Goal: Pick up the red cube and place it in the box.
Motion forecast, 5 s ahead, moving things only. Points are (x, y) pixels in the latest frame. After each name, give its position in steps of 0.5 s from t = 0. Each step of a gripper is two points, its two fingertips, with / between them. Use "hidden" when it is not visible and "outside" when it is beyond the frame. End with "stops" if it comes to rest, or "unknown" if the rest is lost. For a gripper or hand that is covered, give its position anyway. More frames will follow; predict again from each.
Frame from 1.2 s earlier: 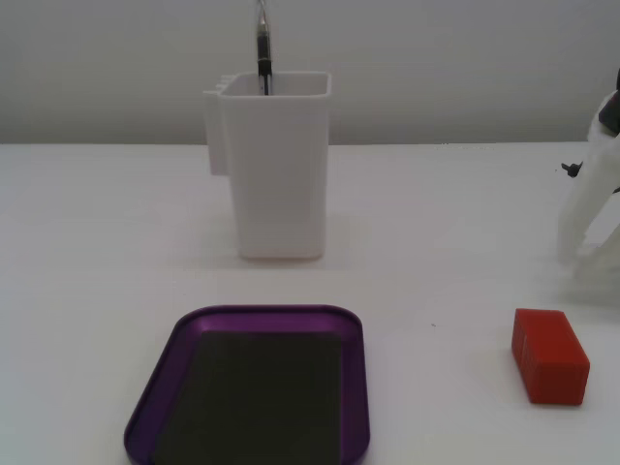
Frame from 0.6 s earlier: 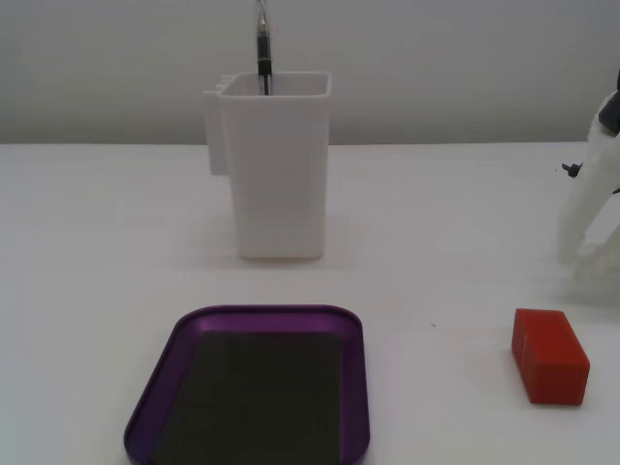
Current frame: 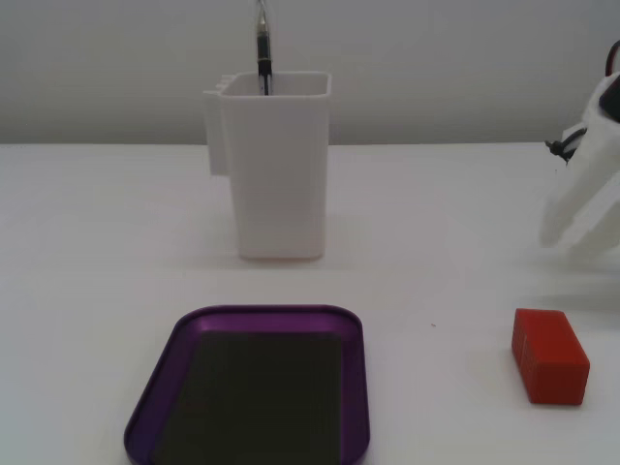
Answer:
red cube: (550, 357) (550, 357) (550, 357) (551, 357) (551, 357) (556, 357) (573, 359) (590, 359) (536, 252) (456, 260) (375, 302)
white robot gripper: (547, 243)/(573, 259) (529, 260)/(588, 273) (512, 277)/(604, 287) (502, 301)/(614, 308) (505, 333)/(616, 339) (507, 363)/(618, 367) (510, 381)/(618, 387) (549, 383)/(618, 386) (499, 271)/(577, 278) (418, 277)/(497, 288) (336, 320)/(411, 334)

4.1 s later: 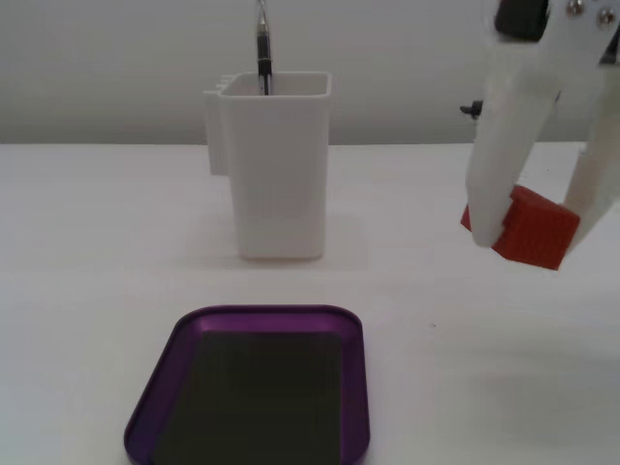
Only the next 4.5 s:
red cube: (521, 226) (440, 268) (359, 311) (295, 349) (299, 369) stops
white robot gripper: (484, 243)/(566, 251) (402, 286)/(480, 297) (320, 329)/(393, 344) (255, 363)/(328, 380) (258, 362)/(344, 377) (262, 308)/(358, 321) (335, 106)/(443, 125) (434, 133)/(524, 158) (514, 214)/(582, 247) (513, 244)/(573, 290)

